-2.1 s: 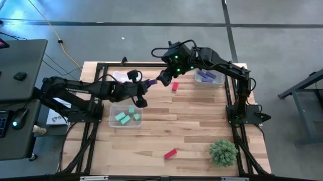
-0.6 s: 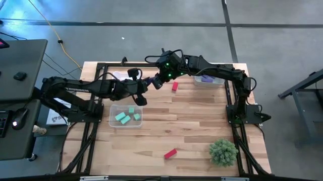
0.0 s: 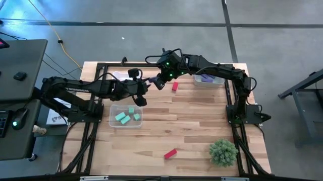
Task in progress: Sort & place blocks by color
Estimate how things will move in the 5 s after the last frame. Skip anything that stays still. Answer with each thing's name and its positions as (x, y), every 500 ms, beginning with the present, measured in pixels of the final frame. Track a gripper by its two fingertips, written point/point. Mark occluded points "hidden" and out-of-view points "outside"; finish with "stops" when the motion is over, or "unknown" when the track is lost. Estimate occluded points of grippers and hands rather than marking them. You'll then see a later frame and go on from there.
purple block: (153, 79) (168, 74) hidden hidden hidden hidden (201, 77) (199, 76) (199, 76) (198, 76) hidden
robot's left gripper: (150, 82)/(150, 84) (149, 78)/(150, 82) (147, 74)/(149, 77) (144, 65)/(146, 69) (141, 55)/(143, 58) (141, 53)/(143, 56) (140, 52)/(142, 56) (140, 52)/(142, 56) (140, 52)/(142, 56) (142, 54)/(143, 57) (142, 59)/(144, 62)
robot's right gripper: (155, 80)/(155, 79) (170, 75)/(171, 74) (184, 66)/(185, 65) (197, 61)/(198, 60) (200, 58)/(201, 58) (202, 72)/(203, 72) (199, 77)/(201, 77) (198, 77)/(200, 76) (198, 77)/(201, 76) (198, 74)/(202, 73) (190, 82)/(193, 81)

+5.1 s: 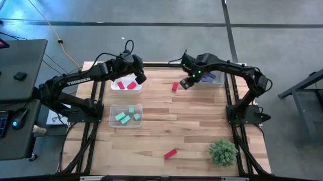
long red block: (171, 153) (171, 153) (171, 153) (171, 153) (171, 153) (171, 153) (171, 154) (170, 154) (168, 150) (165, 141) (162, 129)
robot's left gripper: (143, 62)/(145, 65) (147, 81)/(149, 84) (149, 101)/(150, 104) (147, 115)/(148, 117) (145, 120)/(147, 123) (144, 124)/(145, 127) (144, 124)/(145, 127) (144, 124)/(145, 127) (144, 124)/(145, 127) (145, 120)/(147, 122) (148, 112)/(150, 114)
robot's right gripper: (188, 85)/(192, 83) (182, 101)/(184, 96) (179, 116)/(179, 110) (175, 133)/(173, 126) (172, 146)/(169, 139) (172, 152)/(169, 146) (174, 154)/(171, 148) (175, 155)/(173, 149) (174, 154)/(173, 152) (171, 145)/(171, 143) (166, 127)/(166, 124)

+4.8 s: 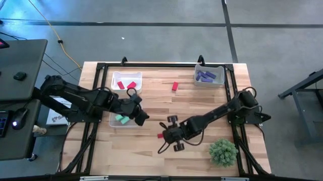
long red block: (164, 135) (160, 121) (156, 108) (153, 101) (152, 100) (152, 100) hidden hidden hidden hidden hidden
robot's left gripper: (147, 116)/(149, 117) (149, 108)/(151, 109) (149, 104)/(151, 105) (150, 102)/(152, 103) (152, 101)/(154, 102) (152, 101)/(153, 101) (153, 100)/(153, 100) (147, 97)/(147, 97) (139, 83)/(139, 83) (132, 75)/(132, 75) (132, 81)/(132, 82)
robot's right gripper: (168, 136)/(168, 133) (164, 116)/(164, 113) (159, 107)/(159, 105) (154, 102)/(155, 100) (153, 101)/(153, 99) (153, 101)/(153, 98) (153, 101)/(154, 98) (155, 99)/(157, 92) (156, 90)/(159, 84) (158, 80)/(161, 74) (159, 75)/(163, 69)

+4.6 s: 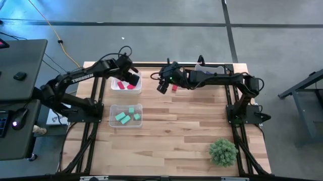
robot's left gripper: (131, 78)/(131, 78) (132, 82)/(132, 82) (131, 83)/(132, 84) (129, 80)/(131, 82) (131, 72)/(133, 73) (129, 71)/(131, 71) stops
robot's right gripper: (158, 78)/(162, 73) (159, 74)/(164, 69) (160, 75)/(165, 71) (161, 74)/(165, 69) (166, 70)/(171, 68) (172, 75)/(177, 75) (172, 82)/(177, 82) (172, 85)/(178, 86) (173, 88)/(178, 89) (173, 88)/(178, 89) (172, 91)/(175, 91)

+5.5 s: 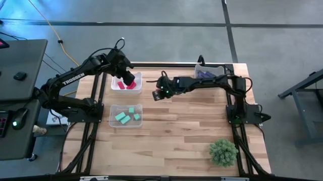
short red block: (159, 92) (147, 94) (147, 97) (146, 102) (145, 103) (146, 104) (144, 103) hidden hidden (143, 95) (138, 90)
robot's left gripper: (131, 76)/(133, 77) (134, 81)/(135, 81) (138, 90)/(139, 91) (139, 99)/(140, 100) (142, 101)/(144, 101) (142, 100)/(144, 100) (142, 100)/(144, 100) (144, 102)/(145, 102) (144, 102)/(144, 102) (144, 98)/(144, 98) (132, 80)/(132, 80)
robot's right gripper: (160, 96)/(162, 95) (148, 97)/(150, 95) (149, 102)/(151, 99) (149, 105)/(150, 101) (148, 105)/(148, 101) (150, 107)/(151, 103) (147, 106)/(148, 102) (146, 103)/(146, 99) (146, 103)/(147, 99) (147, 103)/(149, 96) (147, 101)/(150, 94)

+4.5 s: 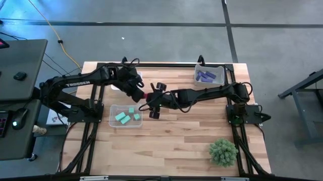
short red block: (143, 95) (138, 90) (134, 84) (129, 79) hidden hidden hidden (127, 82) stops
robot's left gripper: (144, 98)/(144, 98) (132, 80)/(132, 80) (128, 80)/(128, 80) (127, 82)/(127, 82) (127, 82)/(127, 83) (130, 76)/(132, 78) (136, 75)/(137, 77) (130, 85)/(130, 87) (111, 84)/(111, 86) (115, 86)/(115, 88) (123, 89)/(123, 91)
robot's right gripper: (147, 103)/(149, 96) (147, 101)/(150, 94) (147, 95)/(151, 90) (147, 93)/(152, 88) (147, 94)/(151, 88) (147, 93)/(152, 87) (154, 87)/(158, 81) (171, 79)/(174, 72) (185, 82)/(188, 75) (196, 82)/(199, 77) (201, 84)/(204, 79)

